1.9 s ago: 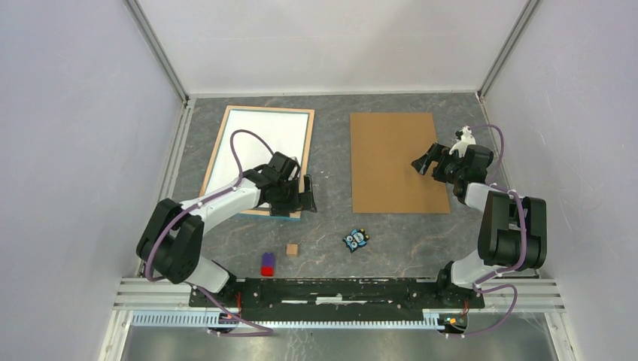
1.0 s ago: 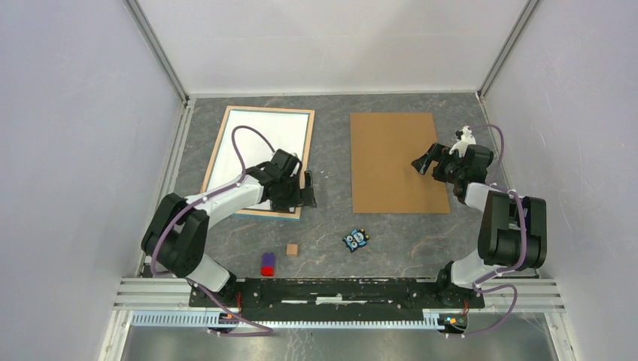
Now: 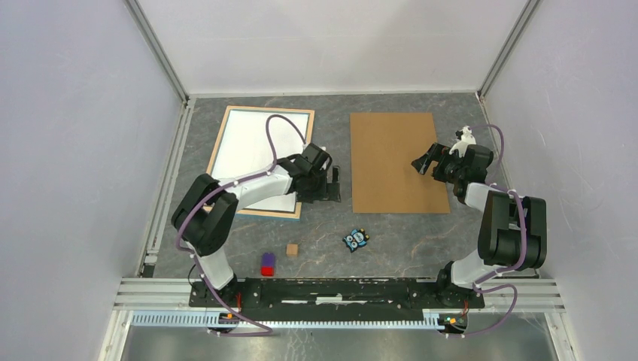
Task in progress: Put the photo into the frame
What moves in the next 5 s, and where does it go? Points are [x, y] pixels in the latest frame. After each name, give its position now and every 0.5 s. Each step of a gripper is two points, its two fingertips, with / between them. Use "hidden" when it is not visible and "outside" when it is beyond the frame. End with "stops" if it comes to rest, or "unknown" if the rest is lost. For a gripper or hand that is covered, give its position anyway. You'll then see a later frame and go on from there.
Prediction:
brown backing board: [397, 162] [397, 162] [397, 162] [397, 162] [397, 162] [397, 162] [400, 160] [401, 157] [397, 155] [394, 151] [388, 144]
robot's left gripper: [313, 200]/[338, 198] [298, 187]/[324, 184] [300, 198]/[326, 196] [312, 200]/[338, 201] [346, 181]/[372, 182] [345, 174]/[368, 171] [356, 171]/[375, 165] [362, 166]/[370, 158] [370, 165]/[374, 161] [371, 162]/[372, 161] [370, 153]/[370, 153]
robot's right gripper: [413, 163]/[433, 168] [413, 163]/[433, 168] [413, 163]/[433, 168] [413, 163]/[433, 168] [420, 169]/[441, 176] [436, 169]/[459, 178] [426, 165]/[447, 174] [429, 162]/[449, 172] [423, 163]/[441, 172] stops

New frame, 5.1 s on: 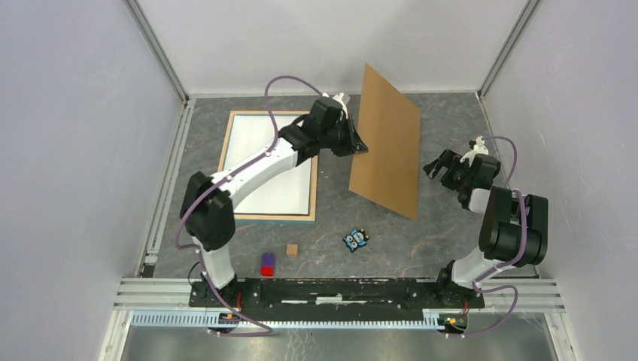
brown backing board: [387, 143] [327, 108] [241, 113] [258, 130] [264, 139] [261, 141] [256, 141] [258, 147] [261, 156] [264, 165] [264, 165]
robot's left gripper: [367, 149]/[367, 149] [314, 129]/[314, 129] [239, 133]/[239, 133] [266, 142]/[266, 142] [273, 150]/[273, 150] [275, 152]/[275, 152] [270, 152]/[270, 152] [267, 153]/[276, 158] [271, 162]/[294, 174] [273, 162]/[301, 171] [218, 164]/[240, 147]
robot's right gripper: [425, 167]/[444, 176] [425, 168]/[444, 177] [423, 166]/[441, 176] [422, 166]/[440, 175] [422, 165]/[439, 174] [421, 164]/[438, 174] [421, 164]/[438, 173] [421, 164]/[438, 173] [421, 164]/[437, 173] [421, 164]/[437, 173] [409, 165]/[427, 173]

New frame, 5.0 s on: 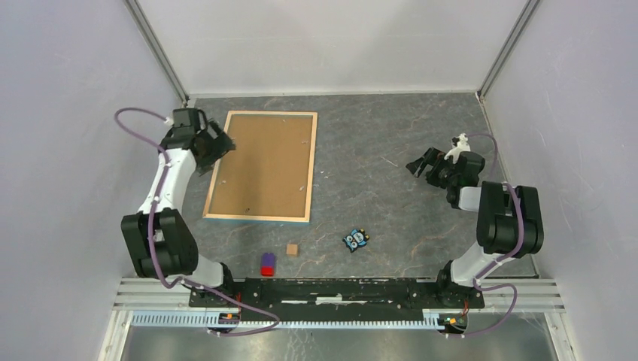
wooden picture frame: [264, 165] [265, 164] [276, 163] [308, 160] [322, 159] stops
brown backing board: [264, 165] [265, 164] [276, 163] [308, 160] [322, 159] stops
robot's left gripper: [214, 166]/[234, 148] [210, 179]/[222, 158] [224, 172]/[233, 153] [262, 176]/[269, 162] [274, 178]/[288, 162] [267, 184]/[280, 174] [268, 184]/[280, 175] [270, 184]/[283, 175] stops
robot's right gripper: [407, 165]/[425, 172] [360, 159]/[379, 159] [347, 163]/[368, 161] [355, 166]/[378, 163] [373, 170]/[398, 169] [369, 172]/[394, 172] [364, 167]/[386, 167] [365, 171]/[381, 170] [367, 171]/[377, 169] [367, 170]/[375, 168] [364, 165]/[379, 162]

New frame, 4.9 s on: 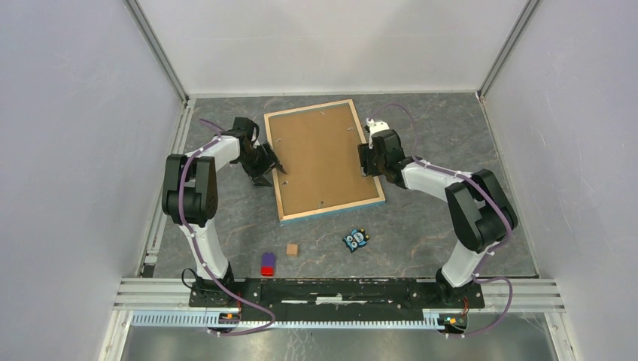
robot's right gripper: [363, 167]/[378, 164] [370, 168]/[379, 166] [370, 170]/[377, 169] [372, 165]/[375, 165] [372, 175]/[384, 172] [372, 171]/[386, 168] [372, 175]/[386, 171] [372, 174]/[381, 171] [373, 173]/[379, 171] [367, 175]/[384, 171] [372, 171]/[388, 172]

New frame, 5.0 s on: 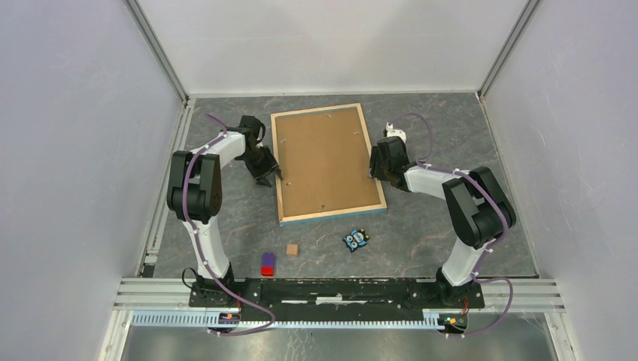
robot's right gripper: [372, 170]/[388, 172] [374, 169]/[387, 171] [373, 169]/[384, 170] [372, 167]/[383, 167] [372, 170]/[383, 169] [373, 170]/[380, 170] [375, 171]/[377, 170] [372, 176]/[386, 174] [368, 147]/[393, 145] [358, 136]/[382, 134] [364, 140]/[388, 140]

